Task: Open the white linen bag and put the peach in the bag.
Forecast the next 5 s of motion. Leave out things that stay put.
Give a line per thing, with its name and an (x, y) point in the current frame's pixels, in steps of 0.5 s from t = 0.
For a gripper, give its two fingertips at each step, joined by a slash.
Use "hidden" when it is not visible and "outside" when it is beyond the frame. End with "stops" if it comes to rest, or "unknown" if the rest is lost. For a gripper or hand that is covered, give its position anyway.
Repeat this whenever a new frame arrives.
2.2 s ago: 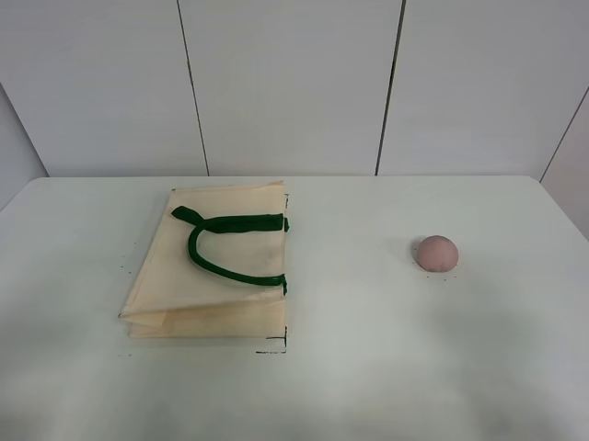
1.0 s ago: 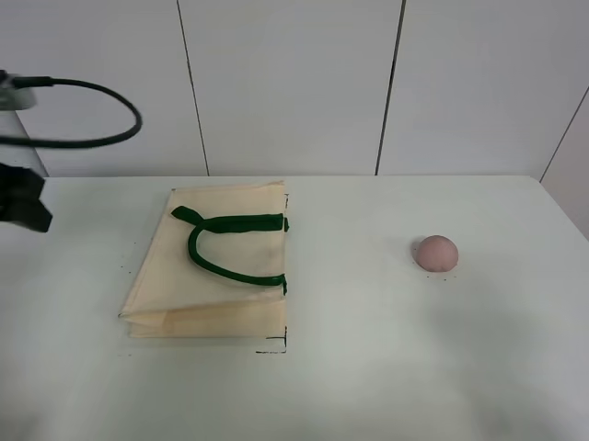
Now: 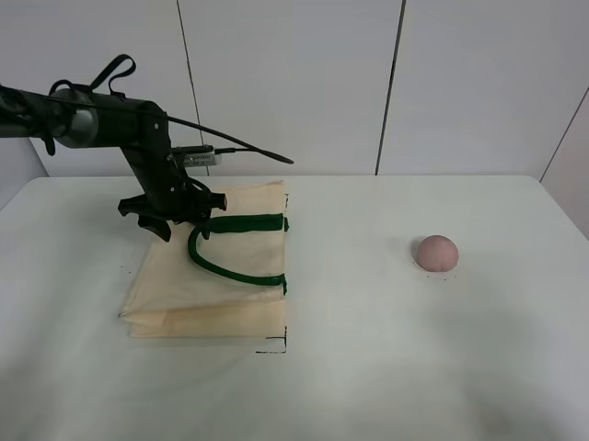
linen bag with green handles: (214, 261) (214, 262) (211, 261) (206, 257) (202, 248) (207, 242) (213, 236) (217, 232) stops
pink peach: (437, 254) (437, 254) (437, 254) (437, 254) (437, 254) (437, 254) (437, 254) (437, 253) (437, 253) (437, 252) (352, 228)
left gripper: (168, 241)/(206, 239) (179, 254)/(211, 252) (193, 238)/(199, 238) (176, 171)/(182, 172) (162, 106)/(168, 107) (160, 89)/(167, 90) (159, 72)/(166, 73) (158, 58)/(166, 59) stops
right gripper: outside outside outside outside outside outside outside (425, 224)/(478, 216) (429, 240)/(464, 230) (432, 255)/(451, 245) (348, 231)/(366, 222)

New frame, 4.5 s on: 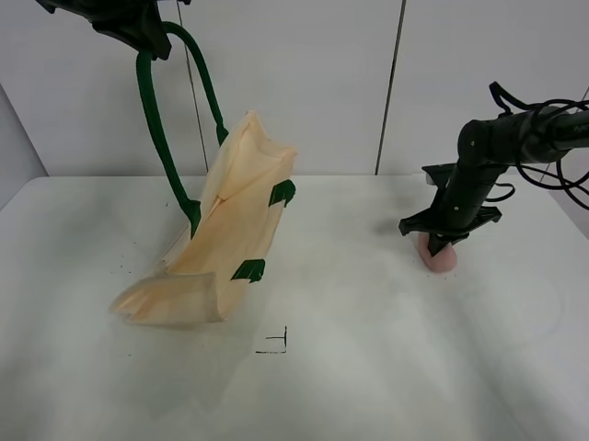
pink peach: (437, 252) (348, 227) (260, 203) (227, 217) (212, 243) (207, 241) stops
left gripper: (158, 58)/(166, 59) (158, 58)/(166, 59) (158, 58)/(166, 59) (159, 59)/(166, 60) (159, 60)/(167, 61) (158, 58)/(166, 59) (158, 58)/(166, 59) (158, 58)/(166, 59) (158, 58)/(166, 59) (158, 58)/(166, 59) (162, 70)/(170, 71)
right gripper: (433, 255)/(450, 245) (345, 230)/(363, 221) (257, 205)/(275, 196) (227, 208)/(260, 198) (216, 220)/(269, 208) (320, 193)/(374, 182) (400, 177)/(456, 173) (464, 209)/(521, 205) (531, 266)/(587, 259) outside outside

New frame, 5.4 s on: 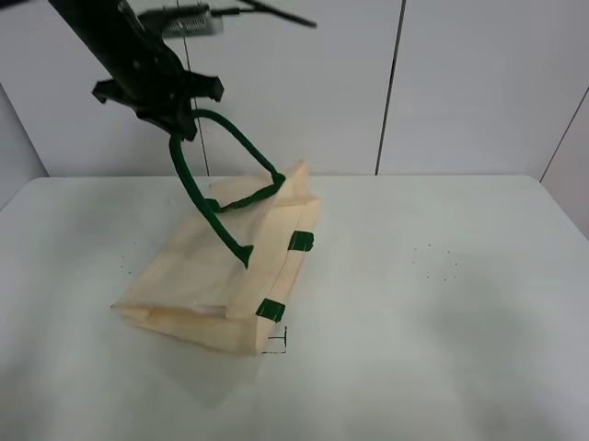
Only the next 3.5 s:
left gripper: (185, 139)/(192, 140) (192, 208)/(212, 206) (135, 201)/(181, 202) (83, 206)/(133, 204) (56, 217)/(111, 214) outside outside outside

